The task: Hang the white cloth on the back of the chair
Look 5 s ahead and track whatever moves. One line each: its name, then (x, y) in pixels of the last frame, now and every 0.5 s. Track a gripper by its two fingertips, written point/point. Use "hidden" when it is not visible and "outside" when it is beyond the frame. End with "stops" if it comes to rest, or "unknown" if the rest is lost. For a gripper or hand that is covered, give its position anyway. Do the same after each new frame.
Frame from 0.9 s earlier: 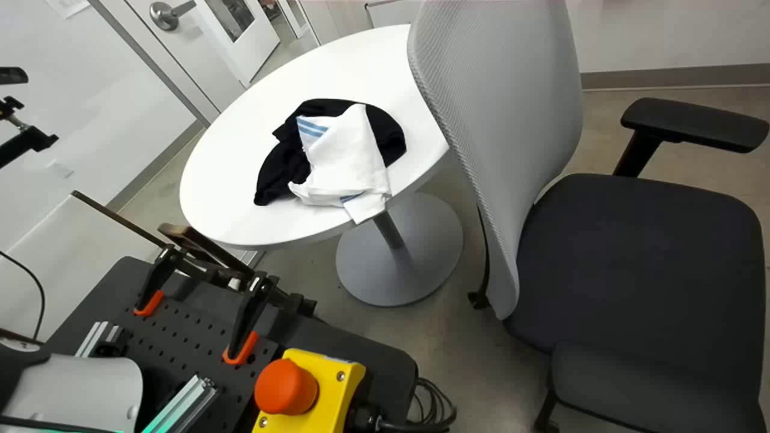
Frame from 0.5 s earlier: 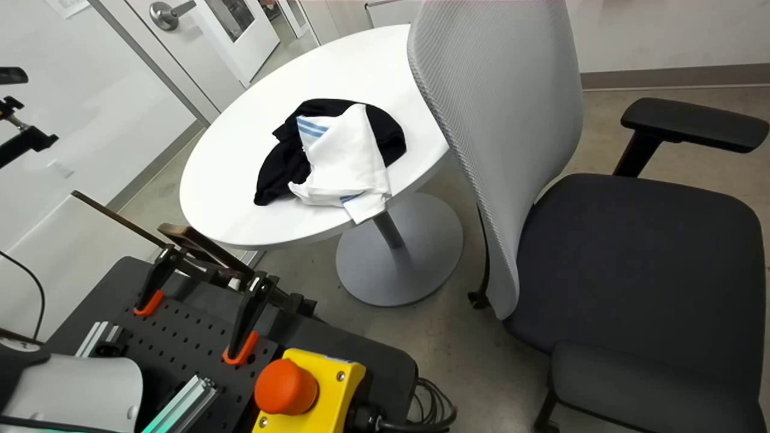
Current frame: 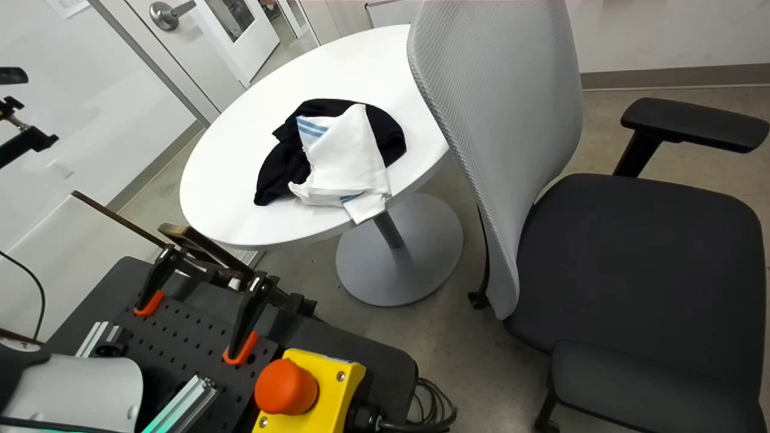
gripper: outside (279, 50)/(215, 63) (284, 79)/(225, 89) (309, 98)/(252, 114) (305, 120)/(257, 141) (321, 124)/(281, 148) (323, 127)/(288, 145) (331, 146)/(302, 157) (330, 150)/(309, 159) (330, 152)/(320, 158) (326, 150)/(325, 150)

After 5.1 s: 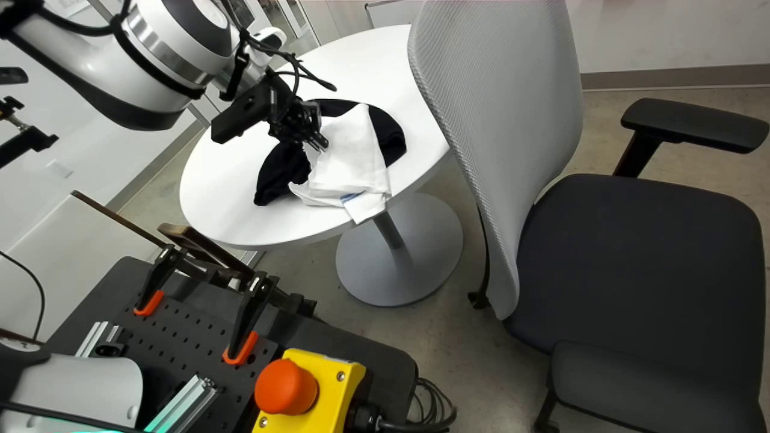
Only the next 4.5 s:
white cloth with blue stripes: (345, 162) (317, 141) (309, 113) (328, 77) (347, 41) (377, 36) (410, 42) (433, 51) (453, 62) (467, 70)
gripper: (325, 148)/(324, 148) (306, 107)/(305, 107) (258, 42)/(257, 42) outside outside outside outside outside outside outside

